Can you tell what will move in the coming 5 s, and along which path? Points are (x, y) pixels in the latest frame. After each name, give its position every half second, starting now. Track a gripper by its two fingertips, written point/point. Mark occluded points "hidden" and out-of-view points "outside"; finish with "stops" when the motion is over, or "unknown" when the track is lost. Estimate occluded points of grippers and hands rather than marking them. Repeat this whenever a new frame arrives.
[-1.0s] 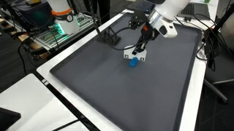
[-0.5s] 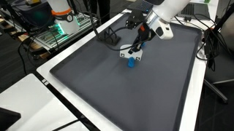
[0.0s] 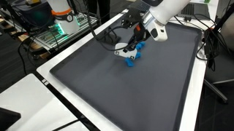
white scraper with markers: (126, 51) (122, 46) (120, 40) (119, 34) (118, 28) (116, 28) (115, 33) (115, 35) stops
gripper: (124, 52)/(124, 52) (120, 48)/(120, 47) (119, 36)/(119, 36) (117, 26)/(118, 26) (116, 23)/(116, 22) (115, 25)/(116, 25) (116, 28)/(116, 28) (116, 32)/(117, 32) (116, 33)/(117, 33) stops

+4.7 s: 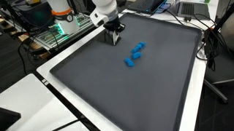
gripper: (116, 34)/(117, 34) (116, 34)/(117, 34) (116, 34)/(117, 34) (116, 35)/(117, 35) (116, 35)/(117, 35) (114, 35)/(117, 35) (110, 34)/(119, 36) (109, 32)/(122, 34) (107, 29)/(120, 31) (105, 24)/(120, 24) (112, 14)/(129, 11)

